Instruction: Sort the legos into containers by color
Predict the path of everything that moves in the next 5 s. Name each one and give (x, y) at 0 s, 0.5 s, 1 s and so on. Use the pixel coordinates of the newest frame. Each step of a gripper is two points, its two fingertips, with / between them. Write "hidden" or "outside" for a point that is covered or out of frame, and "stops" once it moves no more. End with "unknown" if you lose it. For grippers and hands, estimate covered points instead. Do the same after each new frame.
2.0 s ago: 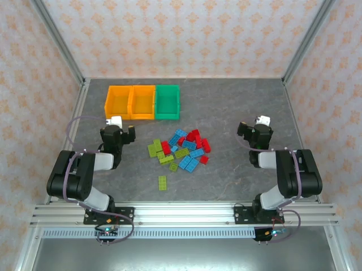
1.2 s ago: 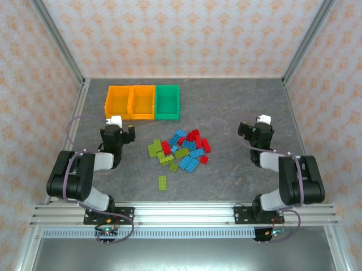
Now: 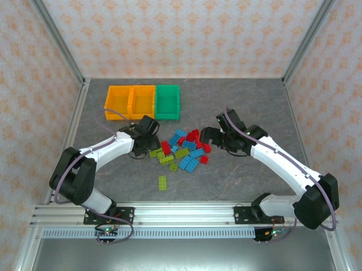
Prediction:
green rectangular brick: (152, 150) (152, 150) (152, 150) hidden hidden hidden hidden (119, 104) stops
red rectangular brick: (206, 146) (206, 146) (206, 146) (206, 146) (206, 146) (206, 146) (195, 125) (183, 104) (174, 97) (167, 100) (163, 102)
robot's left gripper: (142, 149)/(155, 145) (144, 154)/(154, 151) (147, 151)/(150, 151) (119, 103)/(121, 102) (112, 95)/(120, 90) (149, 109)/(162, 110) (134, 126)/(155, 136) (123, 125)/(145, 133) (113, 125)/(136, 130) (127, 127)/(147, 129) (163, 131)/(173, 134)
robot's right gripper: (204, 138)/(223, 143) (205, 139)/(224, 144) (203, 139)/(223, 144) (203, 138)/(222, 144) (209, 135)/(229, 142) (206, 143)/(223, 145) (207, 148)/(213, 148) (194, 121)/(197, 121) (164, 102)/(169, 102) (173, 101)/(181, 100) (205, 128)/(220, 127)

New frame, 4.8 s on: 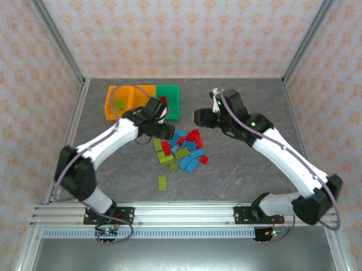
blue rectangular brick: (174, 139) (174, 139) (173, 141) hidden (149, 101) hidden (149, 100) stops
narrow red brick: (198, 142) (198, 142) (201, 142) (201, 142) (201, 142) (201, 142) (202, 142) (202, 142) (194, 132) (184, 120) (174, 108)
robot's left gripper: (155, 130)/(169, 133) (168, 135)/(176, 138) (171, 140)/(178, 143) (165, 127)/(169, 128) (141, 96)/(148, 95) (141, 93)/(149, 92) (141, 120)/(155, 128) (133, 125)/(151, 136) (123, 123)/(143, 133) (115, 123)/(136, 130) (117, 123)/(141, 127)
robot's right gripper: (197, 115)/(210, 114) (207, 129)/(223, 129) (206, 130)/(221, 130) (205, 129)/(221, 130) (207, 130)/(223, 131) (204, 135)/(220, 136) (198, 140)/(210, 140) (199, 139)/(204, 139) (196, 118)/(200, 118) (165, 95)/(169, 95) (167, 95)/(176, 94)

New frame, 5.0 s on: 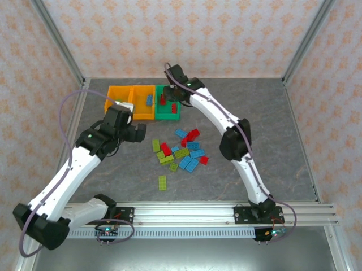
green rectangular brick: (156, 146) (155, 146) (155, 147) (148, 139) (127, 111) (119, 103) (120, 107) stops
blue rectangular brick: (181, 133) (181, 133) (181, 133) (181, 133) (181, 133) (181, 133) (181, 133) (181, 133) (181, 133) (172, 119) (148, 98)
robot's left gripper: (117, 123)/(140, 127) (142, 137)/(157, 133) (149, 145)/(159, 141) (149, 145)/(154, 143) (114, 99)/(119, 96) (109, 93)/(117, 88) (123, 98)/(133, 95) (128, 128)/(143, 134) (129, 128)/(148, 138) (117, 125)/(139, 134) (114, 125)/(137, 133)
robot's right gripper: (167, 95)/(175, 94) (193, 127)/(207, 126) (197, 133)/(212, 133) (195, 133)/(209, 133) (194, 132)/(208, 132) (195, 131)/(210, 131) (186, 134)/(200, 134) (175, 131)/(186, 125) (178, 135)/(183, 131) (169, 116)/(174, 115) (146, 94)/(150, 94)

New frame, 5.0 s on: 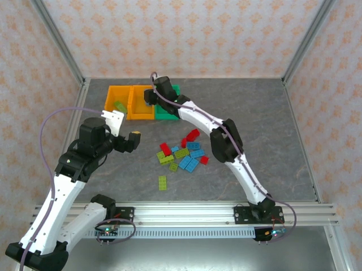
blue rectangular brick: (148, 98) (147, 101) (147, 105) (146, 108) stops
red rectangular brick: (165, 149) (165, 149) (165, 149) (165, 149) (164, 149) (163, 138) hidden (169, 100) stops
robot's left gripper: (114, 125)/(137, 133) (115, 125)/(137, 132) (135, 132)/(152, 130) (155, 146)/(166, 142) (159, 149)/(168, 146) (160, 135)/(164, 134) (159, 87)/(165, 86) (156, 87)/(165, 86) (147, 136)/(155, 133) (151, 156)/(161, 152) (152, 159)/(156, 157)
robot's right gripper: (146, 94)/(150, 94) (142, 94)/(150, 92) (179, 118)/(192, 113) (190, 133)/(205, 130) (191, 131)/(207, 129) (192, 131)/(207, 129) (196, 128)/(211, 126) (198, 127)/(214, 126) (194, 129)/(210, 128) stops

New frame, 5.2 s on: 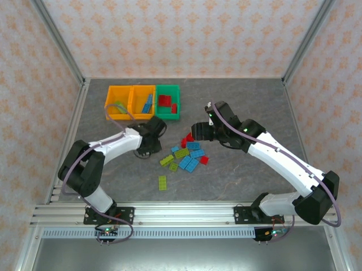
small red brick: (191, 137) (191, 137) (191, 137) (191, 137) (191, 137) (191, 137) (184, 128) (176, 118) (167, 107) stops
robot's left gripper: (148, 150)/(153, 149) (112, 93)/(116, 90) (112, 98)/(120, 93) (137, 106)/(148, 105) (130, 122)/(146, 127) (128, 124)/(145, 131) (124, 125)/(141, 132) (121, 125)/(139, 132) (134, 128)/(151, 132) (171, 137)/(187, 140) (178, 140)/(186, 141)
robot's right gripper: (195, 131)/(211, 129) (197, 130)/(213, 129) (198, 132)/(214, 131) (194, 139)/(210, 138) (188, 130)/(202, 136) (190, 136)/(196, 139) (175, 109)/(180, 110) (162, 94)/(173, 94) (183, 97)/(198, 96) (208, 123)/(225, 124) (210, 123)/(227, 125)

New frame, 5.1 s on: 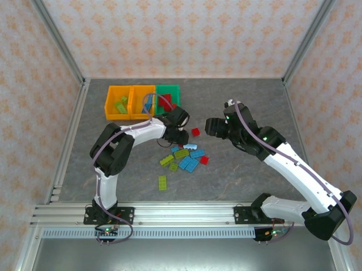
small red brick: (181, 143) hidden hidden hidden (170, 102) stops
long green brick: (167, 160) (167, 160) (167, 160) (167, 160) (166, 158) (163, 153) (161, 147) (144, 127) (123, 103) (118, 101) (118, 101)
robot's left gripper: (179, 140)/(185, 141) (171, 115)/(175, 115) (160, 93)/(170, 94) (165, 108)/(176, 110) (161, 154)/(170, 159) (160, 159)/(167, 162) (161, 158)/(165, 159) (148, 116)/(152, 116) (125, 92)/(128, 91) (114, 96)/(123, 93) (165, 124)/(174, 125)
robot's right gripper: (210, 123)/(226, 125) (210, 123)/(226, 126) (210, 125)/(227, 128) (210, 127)/(226, 130) (207, 128)/(224, 130) (207, 128)/(224, 130) (207, 128)/(224, 130) (208, 128)/(224, 131) (212, 127)/(229, 131) (212, 127)/(228, 131) (208, 128)/(224, 132)

